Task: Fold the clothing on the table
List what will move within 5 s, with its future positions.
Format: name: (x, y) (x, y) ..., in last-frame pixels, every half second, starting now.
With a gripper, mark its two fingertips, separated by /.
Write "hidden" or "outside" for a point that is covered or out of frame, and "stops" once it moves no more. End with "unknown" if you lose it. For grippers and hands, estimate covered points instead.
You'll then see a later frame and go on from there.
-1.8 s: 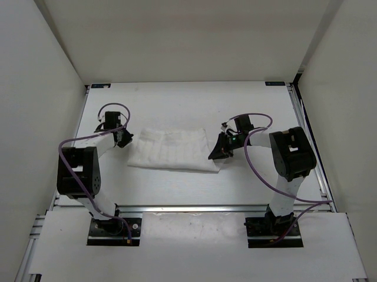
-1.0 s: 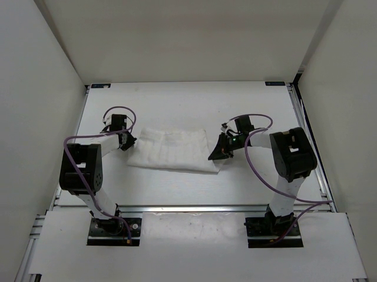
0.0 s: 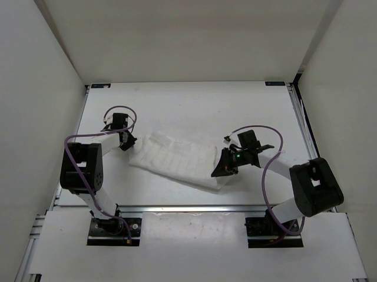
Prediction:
white pleated skirt: (178, 161) (181, 164) (184, 167) (184, 167) (183, 166) (188, 161) (196, 155) (196, 156) (192, 156) (197, 156) (201, 157)
robot's left gripper: (131, 145)/(131, 145) (133, 145)/(133, 145) (144, 131)/(146, 130) (155, 147)/(155, 147) (154, 151)/(154, 151) (153, 151)/(153, 151) (166, 154)/(166, 154) (163, 152)/(163, 152) (160, 152)/(160, 152) (160, 152)/(160, 152) (187, 142)/(187, 142)
robot's right gripper: (212, 175)/(212, 175) (214, 188)/(214, 188) (220, 181)/(232, 187) (219, 191)/(231, 200) (215, 179)/(226, 190) (226, 175)/(226, 175) (233, 158)/(241, 164) (233, 161)/(243, 169) (228, 159)/(236, 167) (236, 165)/(236, 165) (238, 168)/(238, 168)

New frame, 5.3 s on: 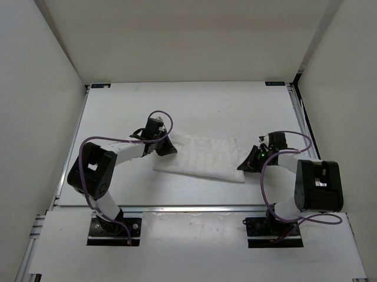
white pleated skirt: (200, 157) (204, 158) (208, 156) (210, 154) (200, 156) (196, 157) (191, 156) (187, 156) (184, 156) (180, 155) (178, 155)
robot's left gripper: (176, 150)/(176, 150) (169, 154)/(169, 154) (183, 160)/(183, 160) (185, 161)/(185, 161) (180, 160)/(180, 160) (179, 160)/(179, 160) (176, 158)/(176, 158) (175, 157)/(175, 157) (170, 156)/(170, 156) (160, 143)/(162, 142) (144, 141)/(144, 141)
robot's right gripper: (239, 168)/(239, 168) (240, 169)/(240, 169) (247, 165)/(247, 165) (236, 139)/(236, 139) (213, 143)/(213, 143) (193, 143)/(193, 143) (184, 141)/(184, 141) (179, 145)/(179, 145) (171, 144)/(171, 144) (168, 135)/(169, 136) (181, 132)/(182, 132)

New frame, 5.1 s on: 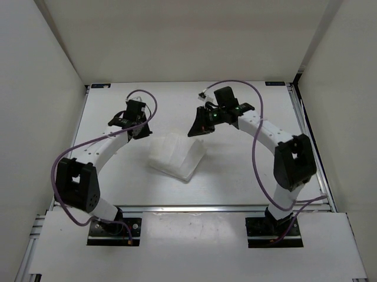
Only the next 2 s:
robot's left gripper: (147, 134)/(147, 134) (156, 147)/(156, 147) (148, 162)/(148, 162) (150, 131)/(154, 129) (146, 163)/(149, 163)
robot's right gripper: (187, 135)/(188, 135) (193, 158)/(193, 158) (197, 155)/(197, 155) (203, 135)/(206, 135) (244, 159)/(251, 163)

